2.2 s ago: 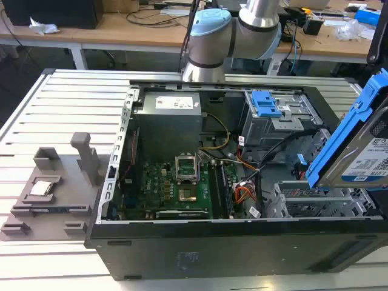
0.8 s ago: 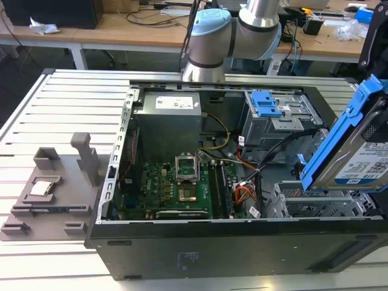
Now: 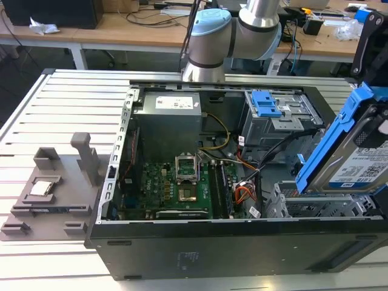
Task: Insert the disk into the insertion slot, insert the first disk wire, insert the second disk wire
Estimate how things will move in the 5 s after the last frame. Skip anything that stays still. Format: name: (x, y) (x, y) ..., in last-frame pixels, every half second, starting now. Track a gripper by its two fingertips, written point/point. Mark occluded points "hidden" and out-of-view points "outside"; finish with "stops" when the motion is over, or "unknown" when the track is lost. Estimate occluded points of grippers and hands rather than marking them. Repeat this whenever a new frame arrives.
hard disk in blue caddy: (367, 144) (364, 147) (361, 150) (359, 153) (357, 156) (355, 158) (352, 160) (350, 163) (348, 165) (346, 167) (345, 168)
gripper: (353, 122)/(367, 140) (351, 125)/(364, 143) (348, 130)/(361, 147) (346, 132)/(359, 150) (344, 135)/(357, 152) (342, 138)/(354, 156) (341, 141)/(352, 158) (339, 143)/(350, 160) (337, 145)/(348, 162) (335, 148)/(346, 165) (334, 150)/(345, 167)

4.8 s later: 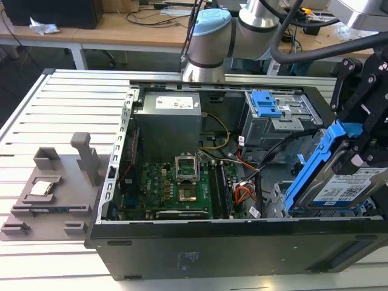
hard disk in blue caddy: (344, 169) (347, 166) (349, 162) (349, 160) (345, 151) (343, 150) (341, 152) (339, 154) (338, 156) (335, 160) (332, 164)
gripper: (334, 150)/(345, 167) (336, 147)/(347, 164) (338, 143)/(350, 160) (337, 138)/(348, 155) (333, 130)/(343, 146) (331, 132)/(341, 148) (329, 135)/(339, 150) (327, 136)/(337, 151) (325, 141)/(334, 156) (322, 144)/(331, 159) (320, 147)/(329, 162)

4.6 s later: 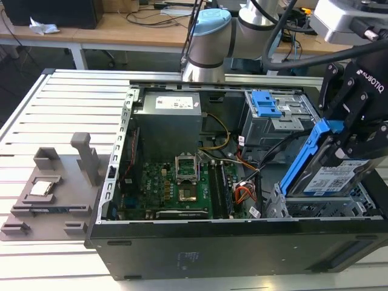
hard disk in blue caddy: (334, 161) (332, 164) (329, 169) (324, 175) (320, 182) (316, 189) (312, 194) (311, 196) (311, 197) stops
gripper: (322, 144)/(331, 160) (320, 148)/(329, 163) (319, 150)/(327, 165) (317, 153)/(325, 168) (315, 155)/(323, 170) (315, 155)/(323, 170) (314, 153)/(325, 172) (315, 154)/(324, 172) (319, 163)/(319, 164) (319, 163)/(319, 163) (324, 161)/(324, 162)

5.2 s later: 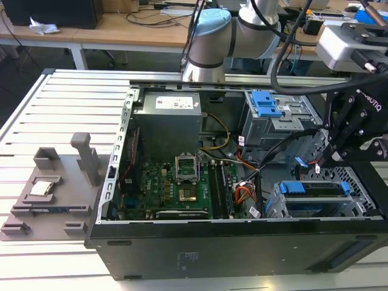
gripper: (328, 161)/(328, 161) (327, 166)/(327, 166) (329, 168)/(329, 168) (331, 170)/(332, 170) (334, 170)/(334, 170) (334, 170)/(334, 170) (334, 170)/(334, 170) (332, 167)/(336, 174) (331, 164)/(335, 171) (331, 157)/(335, 164) (338, 154)/(342, 161)

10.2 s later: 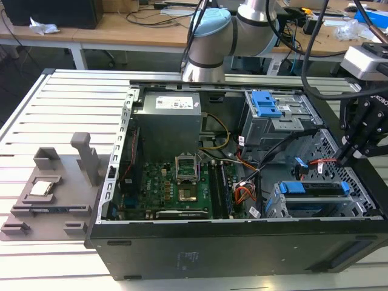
red and black disk power wire: (321, 163) (322, 167) (322, 172) (321, 175) (320, 175) (319, 175) (319, 175) (318, 175) (314, 175) stops
gripper: (346, 156)/(348, 159) (347, 164)/(350, 167) (348, 170)/(351, 173) (348, 178)/(351, 182) (346, 185)/(349, 189) (344, 186)/(347, 190) (346, 182)/(348, 186) (340, 179)/(342, 183) (334, 177)/(336, 180) (331, 175)/(333, 179) (330, 175)/(333, 179)

